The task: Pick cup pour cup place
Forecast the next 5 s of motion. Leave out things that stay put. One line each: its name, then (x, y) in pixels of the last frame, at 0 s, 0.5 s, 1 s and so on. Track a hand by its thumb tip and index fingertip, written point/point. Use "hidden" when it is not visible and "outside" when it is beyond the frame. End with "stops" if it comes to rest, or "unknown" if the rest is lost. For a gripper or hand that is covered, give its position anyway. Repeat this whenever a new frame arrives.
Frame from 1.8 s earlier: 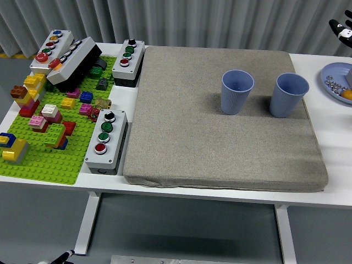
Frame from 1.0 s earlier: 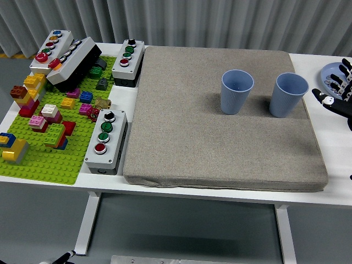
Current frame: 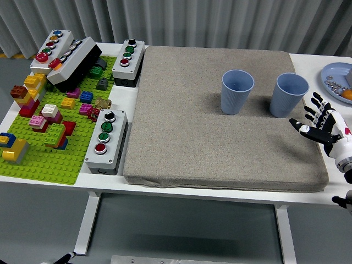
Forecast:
right robot hand: (291, 120)/(315, 94) (287, 116)/(310, 92) (284, 111)/(307, 88) (282, 105)/(304, 82) (282, 102)/(302, 79) (282, 100)/(301, 77) (279, 98)/(298, 79) (277, 98)/(294, 80) (276, 98)/(292, 80) stops

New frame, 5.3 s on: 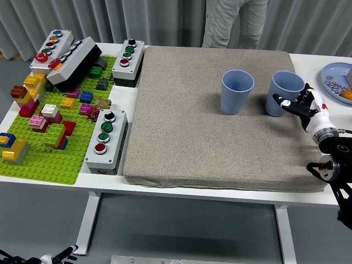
blue plastic cup: (284, 93) (289, 85) (280, 68) (276, 64) (269, 64) (260, 67) (261, 64) (262, 61) (263, 60) (264, 62) (265, 63)
right robot hand: (274, 96)/(291, 78) (278, 89)/(297, 70) (269, 78)/(289, 51) (266, 79)/(281, 45) (260, 82)/(268, 45) (252, 85)/(257, 48) (253, 82)/(257, 44) (255, 79)/(257, 41) (256, 79)/(257, 41) (258, 80)/(257, 42) (259, 81)/(256, 44)

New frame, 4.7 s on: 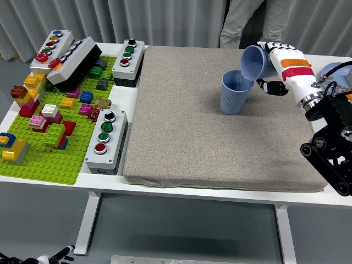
blue plastic cup: (265, 63) (265, 63) (267, 62) (266, 63) (265, 65) (265, 64) (270, 53) (276, 64) (278, 78) (277, 81) (275, 88)
right robot hand: (258, 81)/(257, 43) (259, 81)/(256, 44) (263, 79)/(257, 43) (263, 80)/(255, 44) (263, 82)/(253, 47) (263, 82)/(253, 46) (264, 71)/(265, 33) (267, 75)/(283, 44) (272, 81)/(292, 63) (273, 81)/(291, 68) (268, 89)/(287, 75)

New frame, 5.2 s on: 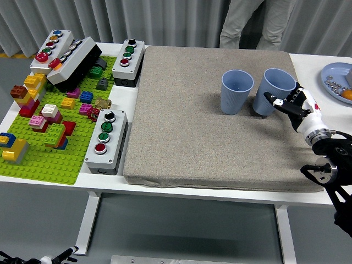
blue plastic cup: (273, 91) (274, 98) (269, 98) (269, 99) (272, 97) (272, 98) stops
right robot hand: (266, 94)/(284, 78) (266, 102)/(283, 85) (261, 104)/(277, 84) (260, 105)/(277, 84) (262, 104)/(279, 82) (263, 103)/(280, 82) (263, 108)/(282, 85) (266, 113)/(286, 91) (278, 119)/(296, 92) (300, 95)/(321, 63) (321, 64)/(346, 29)

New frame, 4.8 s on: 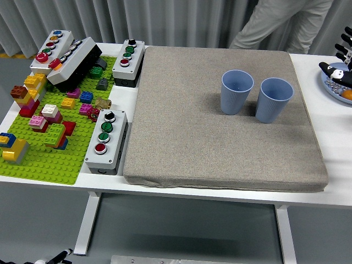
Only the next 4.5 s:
right robot hand: (321, 64)/(346, 29) outside outside outside outside outside (351, 40)/(351, 12) (351, 42)/(350, 13) (351, 41)/(351, 11) (351, 35)/(351, 6)

